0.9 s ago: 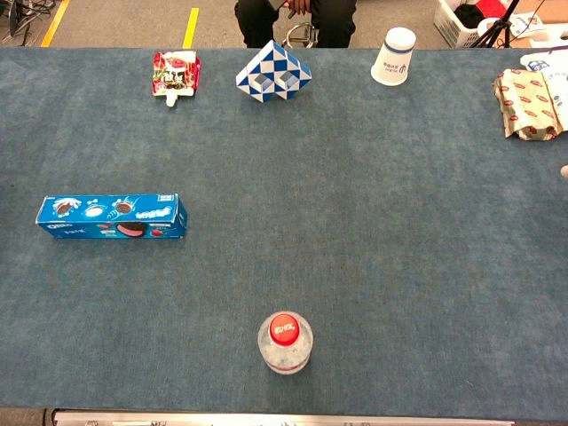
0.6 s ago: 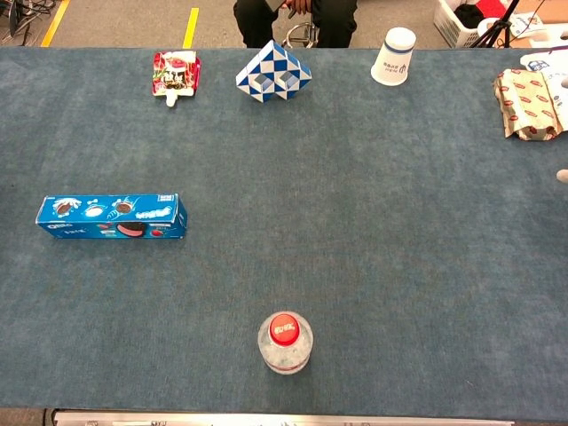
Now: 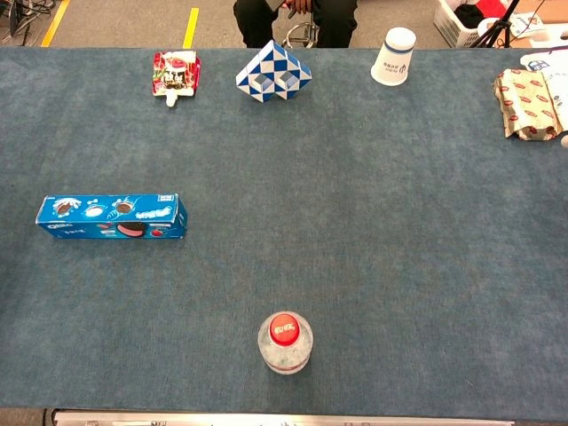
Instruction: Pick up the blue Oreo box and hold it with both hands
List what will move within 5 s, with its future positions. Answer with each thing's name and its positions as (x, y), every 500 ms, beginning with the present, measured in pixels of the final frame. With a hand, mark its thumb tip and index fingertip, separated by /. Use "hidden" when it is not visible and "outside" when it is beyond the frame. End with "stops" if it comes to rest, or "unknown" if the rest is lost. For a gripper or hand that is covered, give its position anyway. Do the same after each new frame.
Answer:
blue Oreo box: (112, 217) (112, 217) (112, 217) (112, 217) (112, 217) (112, 217) (111, 215) (108, 210) (121, 195) (166, 180) (198, 176)
left robot hand: outside (47, 259)/(59, 159) (72, 263)/(84, 174) (71, 253)/(83, 183) (73, 244)/(84, 190) (78, 239)/(87, 194) (81, 236)/(80, 197) (79, 231)/(72, 195) (91, 218)/(83, 180) (133, 203)/(128, 163) (166, 197)/(161, 159)
right robot hand: outside outside outside outside outside outside (559, 173)/(562, 84) (559, 170)/(563, 80) (545, 163)/(549, 70) (483, 164)/(474, 72) (412, 188)/(390, 97)

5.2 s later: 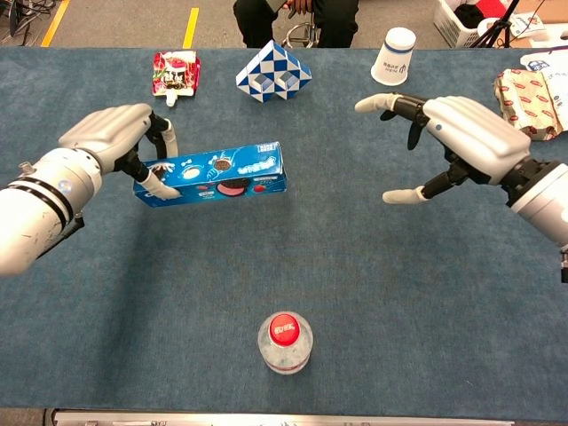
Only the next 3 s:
blue Oreo box: (210, 175) (228, 161) (244, 155) (259, 158) (264, 159) (268, 157) (276, 151)
left robot hand: (178, 194)/(174, 157) (194, 183)/(188, 145) (209, 179)/(202, 139) (222, 183)/(216, 141) (226, 185)/(219, 143) (221, 188)/(219, 140) (206, 193)/(217, 127)
right robot hand: (384, 197)/(357, 107) (347, 198)/(319, 109) (334, 192)/(311, 100) (325, 184)/(314, 106) (325, 174)/(326, 120) (327, 170)/(331, 117) (330, 167)/(334, 114)

